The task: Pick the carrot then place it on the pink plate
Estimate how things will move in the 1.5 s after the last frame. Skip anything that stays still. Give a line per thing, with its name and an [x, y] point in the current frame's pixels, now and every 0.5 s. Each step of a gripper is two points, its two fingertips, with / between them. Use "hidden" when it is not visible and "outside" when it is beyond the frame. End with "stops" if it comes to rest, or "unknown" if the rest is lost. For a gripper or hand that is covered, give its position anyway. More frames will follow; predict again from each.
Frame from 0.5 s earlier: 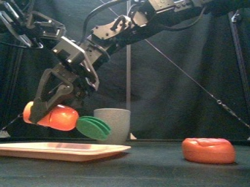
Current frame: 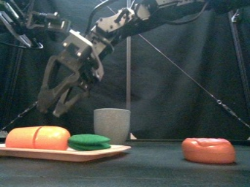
right gripper: [41, 112]/[56, 116] [91, 52]/[96, 65] [147, 16]/[144, 32] [185, 14]/[185, 16]

